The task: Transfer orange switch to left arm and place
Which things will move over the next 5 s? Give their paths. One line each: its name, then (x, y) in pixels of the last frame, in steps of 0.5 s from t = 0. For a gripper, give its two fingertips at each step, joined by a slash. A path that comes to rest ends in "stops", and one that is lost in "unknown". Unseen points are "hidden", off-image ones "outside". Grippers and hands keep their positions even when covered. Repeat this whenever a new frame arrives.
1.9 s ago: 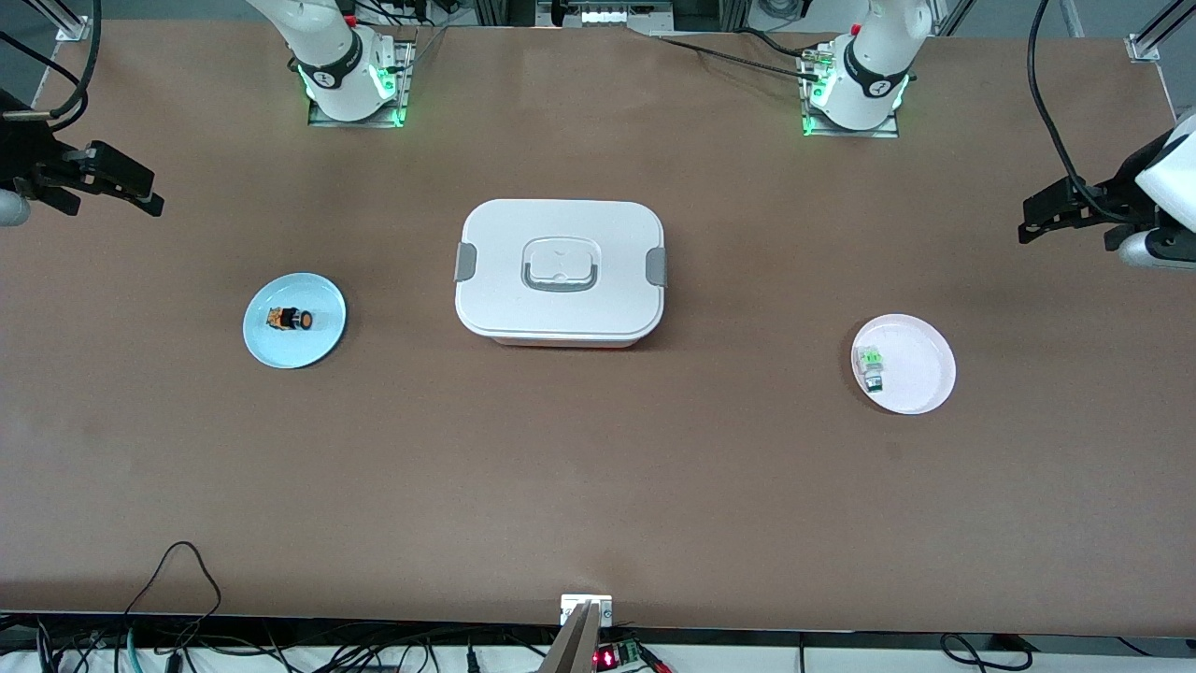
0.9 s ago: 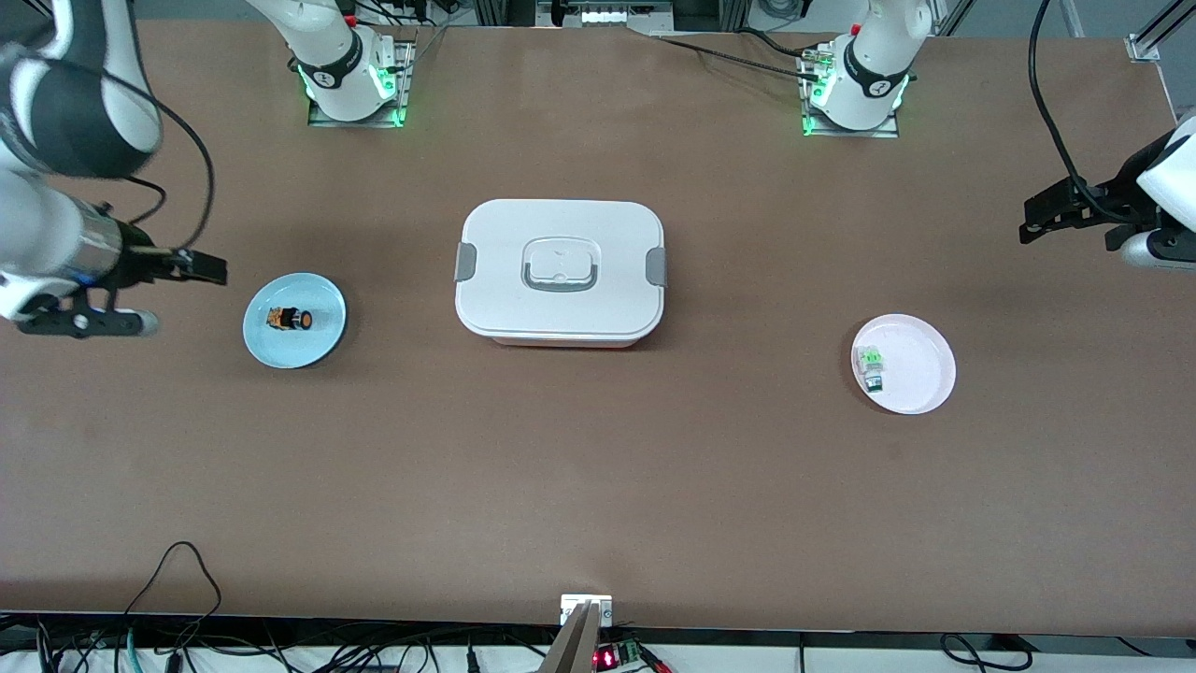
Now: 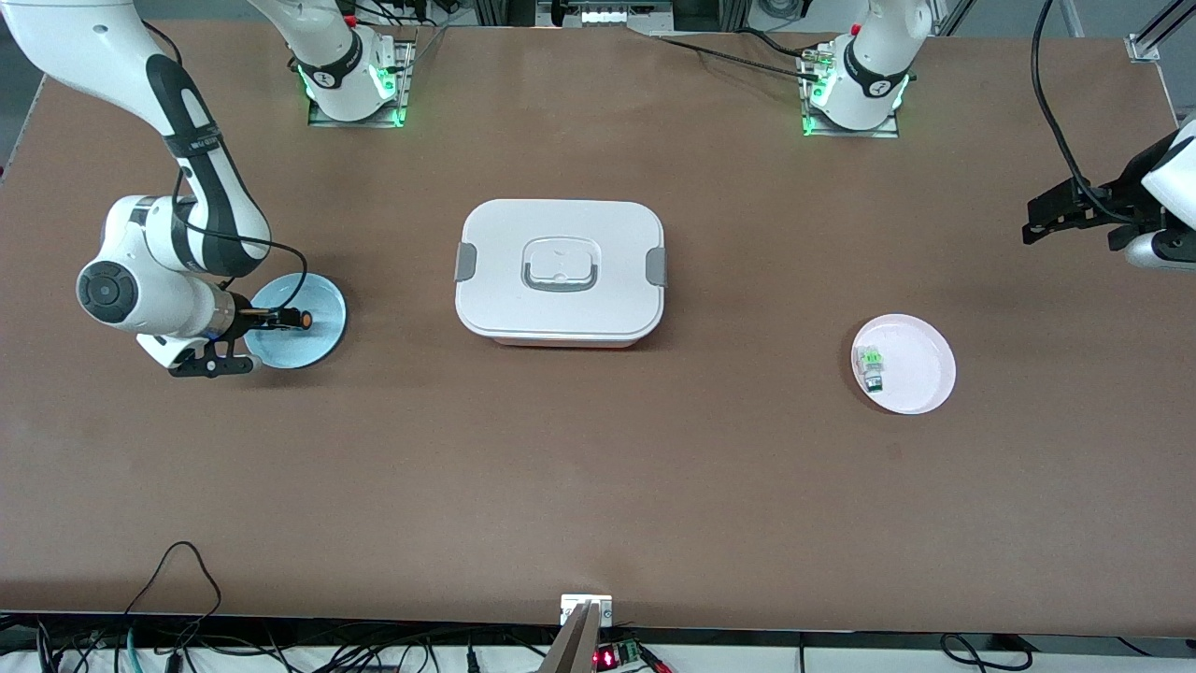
orange and black switch: (290, 318) (290, 318) (290, 318) (295, 331) (351, 346) (462, 321) (600, 262) (704, 177) (729, 158) stops
robot's left gripper: (1027, 236)/(1106, 243) (1028, 237)/(1106, 243) (1028, 237)/(1106, 243) (1028, 237)/(1106, 243) (1027, 236)/(1106, 243) (1021, 235)/(1098, 243) (969, 240)/(1035, 253) (896, 227)/(942, 244) (866, 191)/(869, 211) (840, 148)/(829, 162) (768, 159)/(766, 169)
robot's right gripper: (245, 326)/(293, 324) (260, 318)/(307, 315) (271, 316)/(306, 314) (276, 338)/(312, 329) (342, 353)/(373, 326) (453, 342)/(477, 302) (584, 295)/(610, 246) (702, 206)/(732, 153) (722, 188)/(751, 134) stops

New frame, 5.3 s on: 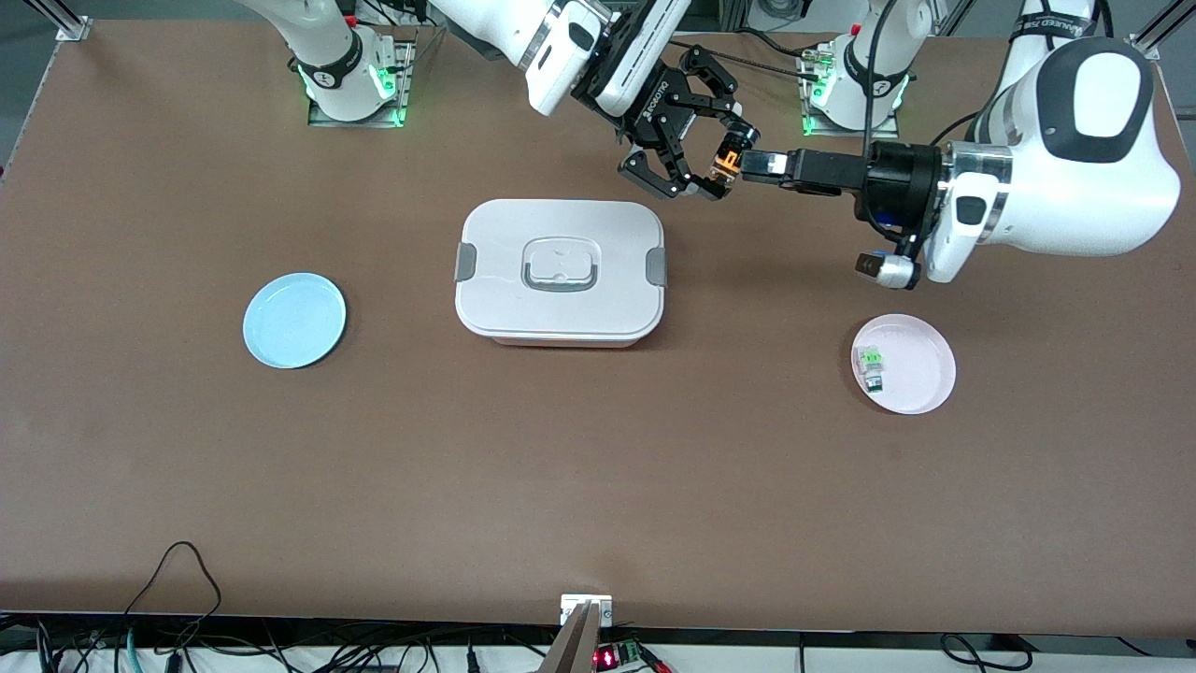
orange and black switch: (731, 161) (731, 161) (731, 163) (747, 170) (800, 220) (846, 263) (891, 304) (907, 337) (914, 358) stops
robot's left gripper: (746, 161)/(746, 170) (720, 160)/(723, 165) (719, 162)/(721, 166) (736, 174)/(737, 177) (789, 230)/(798, 229) (832, 265)/(853, 262) (879, 307)/(904, 305) (894, 344)/(920, 343) (906, 362)/(930, 361) stops
robot's right gripper: (720, 194)/(750, 140) (720, 195)/(750, 141) (718, 196)/(751, 139) (711, 199)/(753, 126) (664, 247)/(717, 179) (501, 343)/(554, 298) (384, 349)/(439, 317) (248, 319)/(309, 304) (175, 263)/(241, 261) (132, 225)/(203, 225) (122, 214)/(195, 214)

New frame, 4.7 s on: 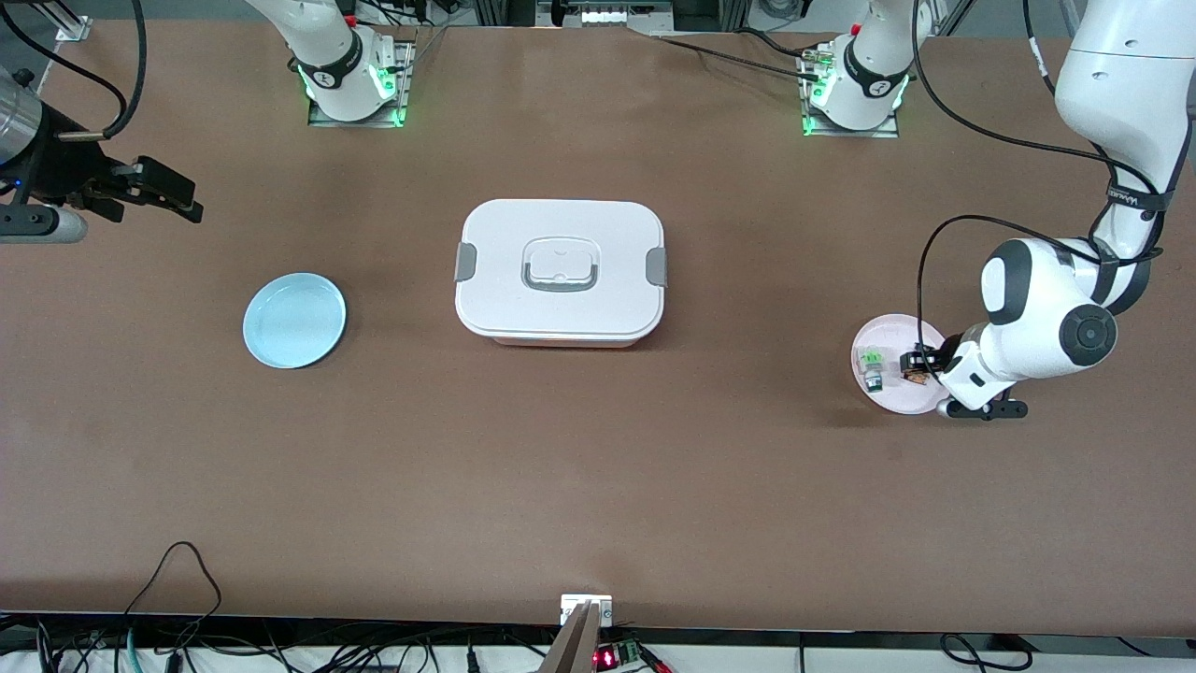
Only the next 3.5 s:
robot's left gripper: (904, 367)/(929, 366) (896, 363)/(933, 363) (906, 348)/(955, 348) (955, 290)/(1023, 293) (1016, 223)/(1095, 224) (993, 225)/(1071, 229) (996, 225)/(1074, 229) (975, 221)/(1054, 228)
robot's right gripper: (124, 215)/(196, 215) (122, 215)/(194, 215) (122, 216)/(194, 216) (120, 216)/(192, 217) (104, 217)/(181, 220) stops

